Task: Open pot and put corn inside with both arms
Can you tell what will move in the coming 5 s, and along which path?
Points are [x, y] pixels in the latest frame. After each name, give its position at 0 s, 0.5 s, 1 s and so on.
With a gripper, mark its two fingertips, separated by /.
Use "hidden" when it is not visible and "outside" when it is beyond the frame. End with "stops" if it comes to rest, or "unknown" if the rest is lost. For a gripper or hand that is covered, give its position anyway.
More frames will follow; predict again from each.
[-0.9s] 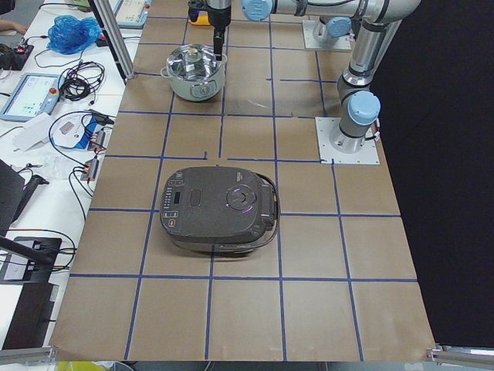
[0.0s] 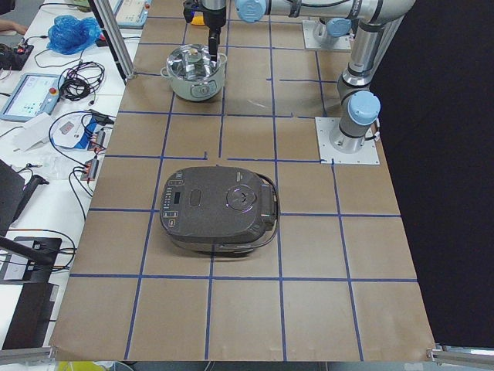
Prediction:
glass pot lid: [193, 61] [193, 61] [193, 61] [193, 61] [193, 61] [193, 61] [191, 57] [189, 58] [186, 85] [184, 112] [182, 132]
left gripper: [213, 61]/[214, 53] [205, 59]/[206, 52] [198, 58]/[199, 50] [191, 56]/[192, 49] [191, 57]/[192, 50] [191, 56]/[192, 50] [189, 51]/[190, 46] [187, 51]/[188, 46] [184, 79]/[184, 74] [180, 107]/[181, 102] [178, 128]/[179, 123]

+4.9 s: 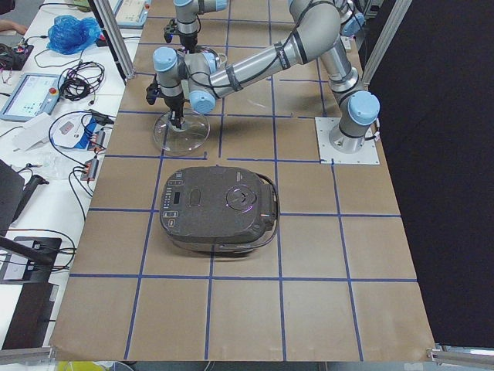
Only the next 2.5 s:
left gripper: [178, 128]/[178, 122] [180, 130]/[180, 123] [184, 117]/[184, 109] [191, 99]/[191, 90] [212, 71]/[213, 63] [216, 70]/[216, 61]
right gripper: [190, 64]/[191, 60] [192, 72]/[193, 66] [196, 43]/[197, 37] [201, 14]/[201, 7] outside outside

